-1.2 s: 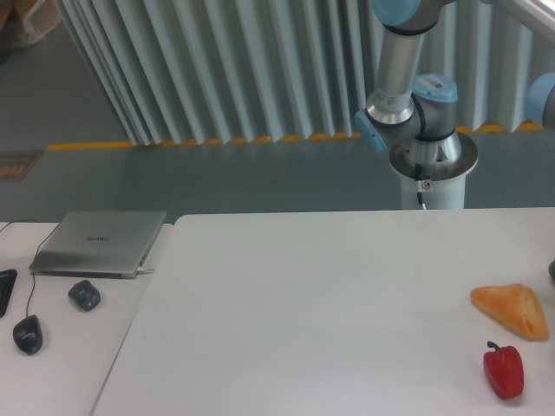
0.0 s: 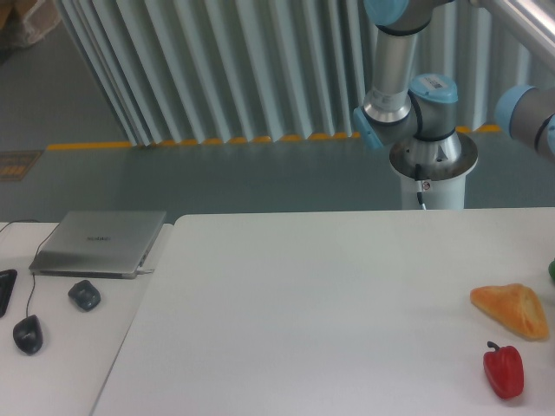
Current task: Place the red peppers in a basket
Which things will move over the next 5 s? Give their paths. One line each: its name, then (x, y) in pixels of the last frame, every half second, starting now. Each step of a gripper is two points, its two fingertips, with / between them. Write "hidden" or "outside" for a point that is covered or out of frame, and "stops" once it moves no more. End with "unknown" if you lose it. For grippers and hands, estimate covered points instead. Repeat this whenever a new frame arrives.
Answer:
red bell pepper: (504, 371) (504, 371) (504, 371) (504, 371) (504, 371) (504, 371) (510, 360) hidden hidden hidden hidden
gripper: outside outside/(500, 303) (529, 322)/(473, 319) (523, 342)/(468, 340) (539, 357)/(482, 356) (540, 368)/(484, 367) (520, 372)/(500, 372) outside/(548, 305) outside outside outside

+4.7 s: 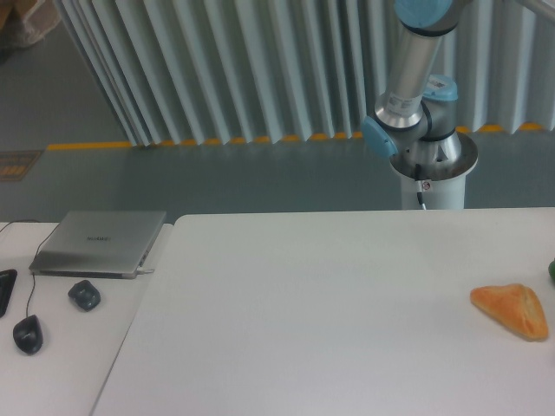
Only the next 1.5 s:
gripper: outside outside outside/(547, 266) outside/(529, 271)

